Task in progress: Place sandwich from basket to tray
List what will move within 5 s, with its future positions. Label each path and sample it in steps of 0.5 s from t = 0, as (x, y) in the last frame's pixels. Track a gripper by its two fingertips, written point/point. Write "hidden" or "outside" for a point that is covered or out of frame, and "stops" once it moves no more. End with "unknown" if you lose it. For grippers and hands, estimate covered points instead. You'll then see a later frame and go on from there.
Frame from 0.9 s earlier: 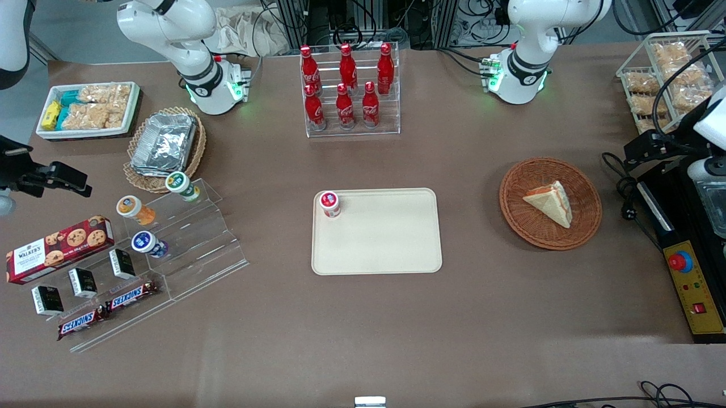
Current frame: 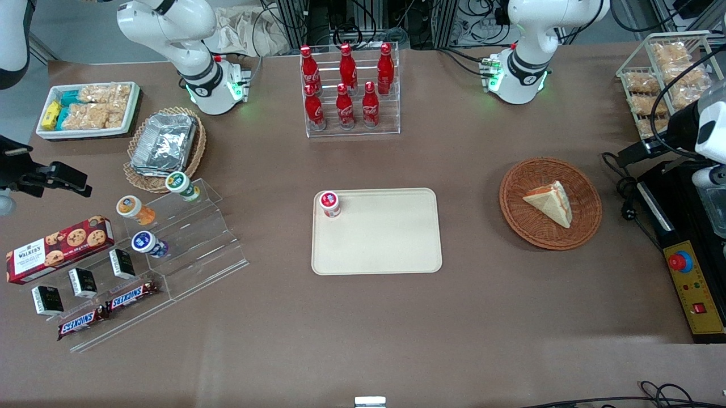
triangular sandwich: (550, 203) (550, 203) (550, 203) (550, 203) (550, 203) (551, 202) (557, 199) (571, 195) (576, 174) (513, 167) (455, 194)
gripper: (619, 164)/(659, 149) (596, 166)/(625, 146) (580, 179)/(601, 155) (560, 193)/(574, 170) (556, 201)/(569, 179) (554, 200)/(562, 186) (556, 203)/(560, 194) (568, 195)/(572, 190) (584, 169)/(591, 165) (513, 147)/(522, 145) (452, 177)/(460, 176)

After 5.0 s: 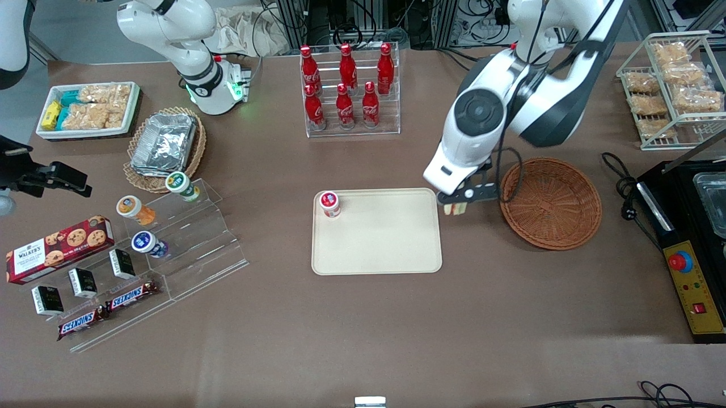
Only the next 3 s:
triangular sandwich: (455, 194) (434, 214) (421, 228) stops
gripper: (452, 177)/(460, 175) (425, 208)/(432, 208) (420, 220)/(427, 220) (413, 222)/(434, 221) (409, 228)/(441, 225) (447, 210)/(484, 198) (541, 170)/(583, 156)

